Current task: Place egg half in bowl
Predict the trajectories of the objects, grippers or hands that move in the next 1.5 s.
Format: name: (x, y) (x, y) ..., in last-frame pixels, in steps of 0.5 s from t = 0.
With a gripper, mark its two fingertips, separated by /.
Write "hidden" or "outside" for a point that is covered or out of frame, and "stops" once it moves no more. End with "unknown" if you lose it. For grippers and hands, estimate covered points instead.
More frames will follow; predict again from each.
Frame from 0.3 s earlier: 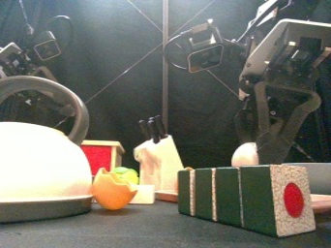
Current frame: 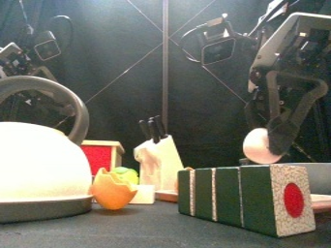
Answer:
white egg half: (262, 146) (263, 133) hidden hidden
right gripper: (276, 154)/(260, 150) (267, 136)/(266, 135) (280, 156)/(279, 150) (286, 158)/(284, 153)

